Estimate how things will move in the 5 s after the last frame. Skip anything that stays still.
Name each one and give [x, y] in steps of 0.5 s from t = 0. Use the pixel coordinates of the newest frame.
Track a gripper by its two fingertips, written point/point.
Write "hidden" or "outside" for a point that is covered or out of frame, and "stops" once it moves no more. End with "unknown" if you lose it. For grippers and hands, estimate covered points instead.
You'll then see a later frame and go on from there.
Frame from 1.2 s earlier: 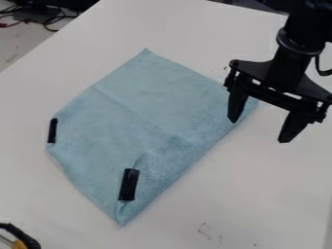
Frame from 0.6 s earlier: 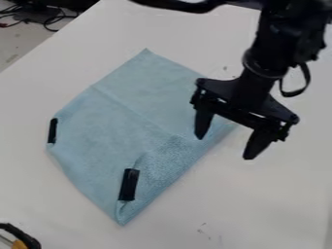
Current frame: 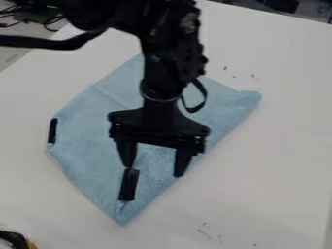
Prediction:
light blue cloth: [145, 130] [145, 130] [145, 130] [145, 130] [145, 130] [145, 130] [146, 130] [146, 134] [147, 143] [148, 151] [149, 156]
black robot gripper: [128, 167]/[178, 176] [110, 174]/[158, 179] [102, 180]/[146, 184] [111, 181]/[146, 185] [121, 182]/[140, 184] [118, 182]/[145, 184] [121, 182]/[150, 184] [141, 188]/[157, 189] [158, 196]/[172, 198] [176, 205]/[188, 207] [187, 211]/[208, 216]

